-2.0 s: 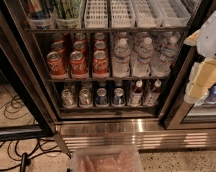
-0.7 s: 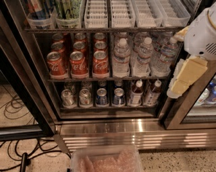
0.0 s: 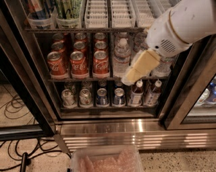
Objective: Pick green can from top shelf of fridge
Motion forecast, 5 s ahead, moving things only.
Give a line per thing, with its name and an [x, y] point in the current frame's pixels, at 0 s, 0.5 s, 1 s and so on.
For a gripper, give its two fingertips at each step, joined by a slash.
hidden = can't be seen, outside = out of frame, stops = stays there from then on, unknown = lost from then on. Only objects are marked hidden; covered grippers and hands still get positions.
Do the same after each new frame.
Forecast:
robot gripper: [125, 83]/[144, 31] [99, 65]/[131, 22] [92, 58]/[126, 14] [69, 56]/[110, 14] [57, 52]/[106, 13] [51, 47]/[108, 12] [69, 43]/[133, 15] [68, 41]/[133, 14] [68, 39]/[133, 13] [58, 38]/[122, 12] [49, 37]/[111, 10]

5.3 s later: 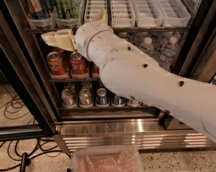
robot gripper: [43, 36]/[104, 9] [36, 33]/[99, 5] [31, 32]/[93, 0] [33, 27]/[90, 0] [34, 24]/[88, 0] [37, 21]/[85, 0] [39, 17]/[81, 0] [43, 15]/[79, 0] [44, 14]/[77, 0] [45, 12]/[78, 0] [51, 7]/[76, 0]

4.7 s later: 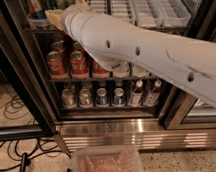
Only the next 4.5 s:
green can: [68, 11] [68, 10] [68, 9] [69, 6] [69, 6] [70, 7] [70, 7] [81, 15] [81, 23] [79, 28]
robot gripper: [45, 12]/[78, 0] [51, 7]/[76, 0] [51, 6]/[76, 0] [52, 3]/[77, 0] [52, 2]/[77, 0] [53, 2]/[77, 0] [53, 2]/[77, 0] [67, 14]/[87, 4] [69, 26]/[88, 11] [66, 31]/[86, 16]

